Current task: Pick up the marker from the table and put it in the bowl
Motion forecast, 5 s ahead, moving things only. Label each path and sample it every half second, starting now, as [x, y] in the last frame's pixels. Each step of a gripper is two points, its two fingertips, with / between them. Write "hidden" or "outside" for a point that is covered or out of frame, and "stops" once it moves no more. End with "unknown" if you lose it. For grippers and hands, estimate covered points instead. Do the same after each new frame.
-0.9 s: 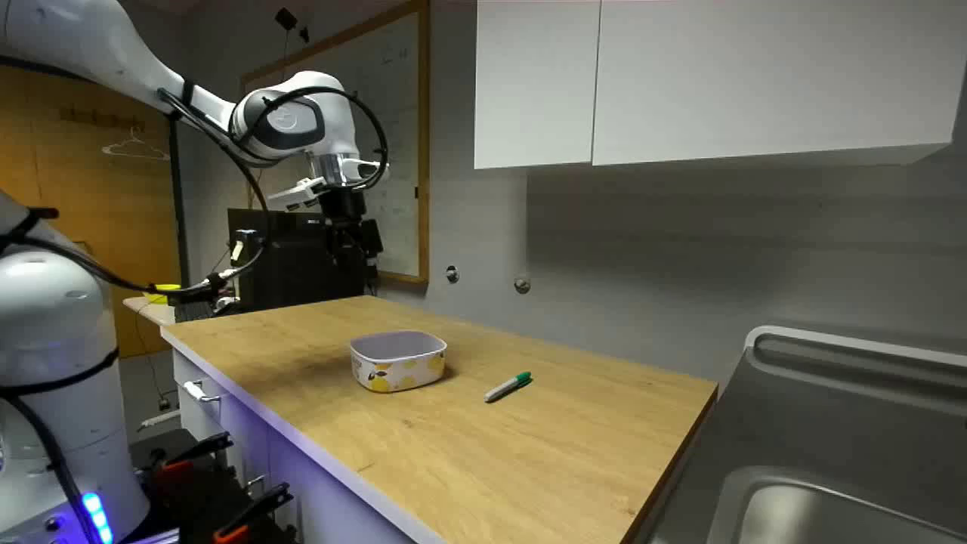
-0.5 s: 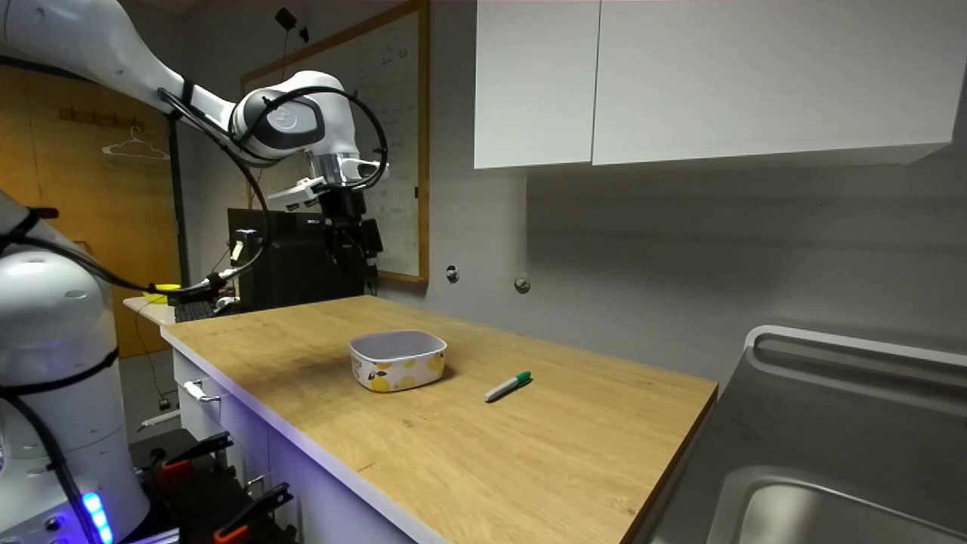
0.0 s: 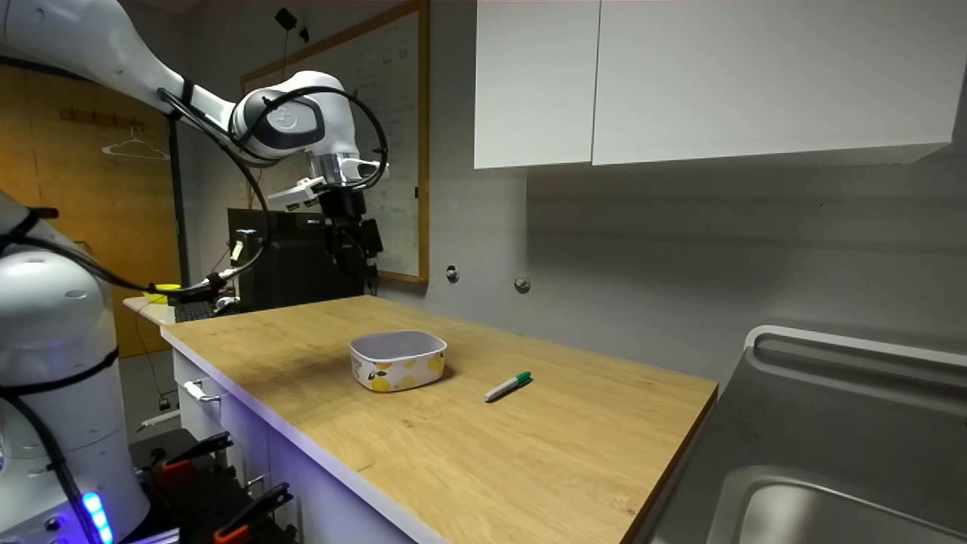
gripper: [372, 276]/[346, 275] [373, 275]/[347, 273] [399, 265]/[372, 264] [450, 286]/[424, 283] [492, 313]/[464, 309] [514, 341]/[483, 333] [541, 387]/[506, 372] [557, 412]/[520, 393] [565, 410]/[526, 392] [564, 384]/[525, 369] [543, 341]/[505, 329]

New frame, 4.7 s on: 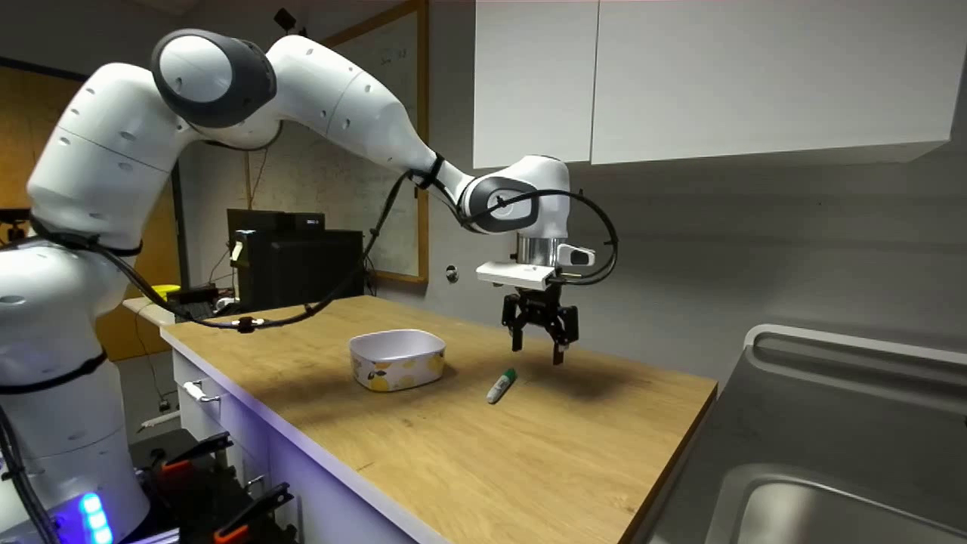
green-capped marker: [502, 385] [502, 385] [502, 385] [500, 386] [497, 385] [496, 376] [488, 337] [453, 316] [411, 315] [388, 331] hidden
gripper: [558, 363]/[519, 350] [534, 342]/[496, 330] [510, 376]/[475, 360] [508, 390]/[473, 374] [500, 393]/[484, 386] [496, 388]/[489, 385] [490, 347]/[483, 345] [457, 308]/[451, 306] [405, 321]/[399, 319] [381, 340]/[375, 338] [385, 348]/[363, 341]

